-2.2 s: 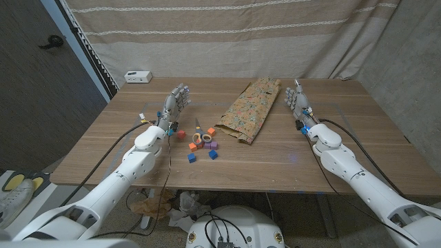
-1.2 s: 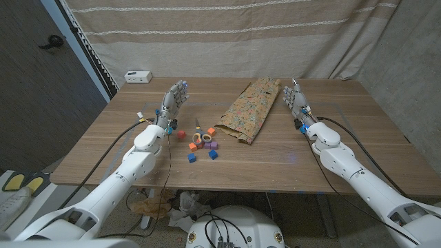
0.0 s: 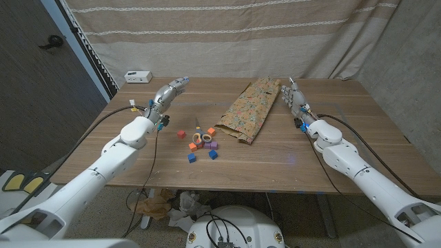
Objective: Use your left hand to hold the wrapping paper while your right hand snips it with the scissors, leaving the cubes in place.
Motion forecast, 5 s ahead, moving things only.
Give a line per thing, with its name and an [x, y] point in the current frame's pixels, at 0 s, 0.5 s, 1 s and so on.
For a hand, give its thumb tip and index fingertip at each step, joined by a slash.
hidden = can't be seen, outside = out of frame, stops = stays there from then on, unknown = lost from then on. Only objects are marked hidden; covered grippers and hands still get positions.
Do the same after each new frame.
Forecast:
left robot hand: [187, 80]/[187, 78] [186, 83]/[185, 78] [186, 85]/[185, 78] [185, 84]/[184, 76] [183, 83]/[183, 73] [181, 82]/[183, 71] [183, 86]/[184, 73] [183, 91]/[185, 74] [183, 93]/[187, 77] [184, 95]/[189, 80] [186, 96]/[192, 83]

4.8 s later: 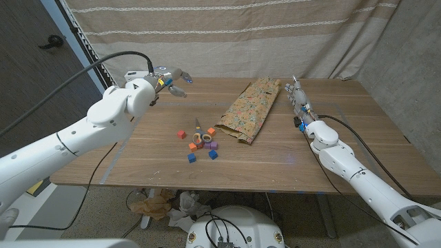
left robot hand: [185, 96]/[191, 82] [187, 98]/[193, 85] [189, 100]/[196, 87] [190, 102]/[197, 90] [188, 102]/[195, 92] [185, 102]/[193, 94] [184, 104]/[191, 95] [185, 107]/[193, 98] [187, 107]/[196, 101] [187, 107]/[196, 99] [188, 111]/[197, 104]
right robot hand: [294, 76]/[287, 85] [295, 77]/[287, 86] [295, 78]/[288, 87] [296, 79]/[289, 88] [298, 79]/[291, 89] [300, 80]/[293, 90] [300, 81]/[293, 90] stops

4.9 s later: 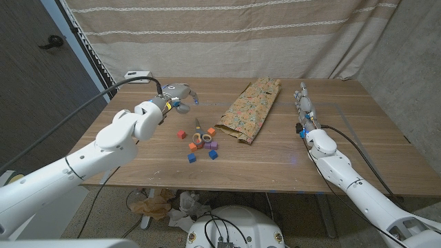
left robot hand: [188, 110]/[197, 103] [189, 114]/[198, 105] [189, 117]/[200, 109] [190, 119]/[200, 111] [191, 121]/[201, 114] [191, 123]/[201, 115] [191, 124]/[201, 117] [191, 126]/[201, 119] [191, 127]/[201, 120] [190, 127]/[199, 121] [190, 129]/[199, 123]

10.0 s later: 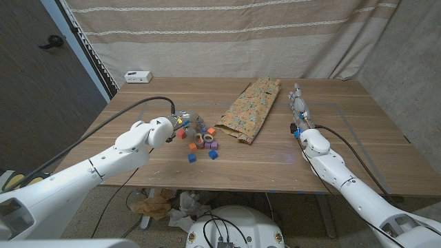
scissors with cream and grey handles: [202, 134] [203, 135] [203, 135] [203, 135] [203, 136] [208, 134] [208, 134] [210, 128] [211, 123] [211, 118] [210, 112]
red cube: [200, 145] [201, 145] [202, 145] [203, 145] [204, 146] [210, 143] stops
purple cube: [207, 145] [208, 145] [209, 145] [210, 145] [210, 145] [216, 144] stops
purple cube: [214, 145] [214, 145] [215, 145] [216, 146] [216, 146] [223, 146] stops
left robot hand: [195, 134]/[204, 130] [196, 135]/[205, 130] [196, 135]/[205, 130] [196, 135]/[205, 130] [197, 135]/[205, 130] [198, 135]/[203, 130] [199, 135]/[203, 130] [199, 133]/[204, 129] [200, 131]/[205, 126] [200, 126]/[204, 120] [199, 121]/[203, 114]

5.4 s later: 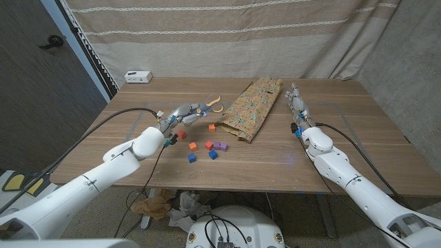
scissors with cream and grey handles: [209, 107] [206, 100] [204, 93] [203, 89] [204, 85] [205, 81] [206, 81] [207, 82] [210, 83] [215, 84] [218, 84]
left robot hand: [199, 117]/[202, 110] [197, 113]/[200, 106] [194, 108]/[198, 102] [194, 105]/[198, 98] [195, 101]/[200, 95] [197, 97]/[202, 92] [197, 97]/[203, 92] [198, 97]/[204, 93] [200, 98]/[206, 95] [205, 97]/[211, 95] [207, 96]/[214, 95]

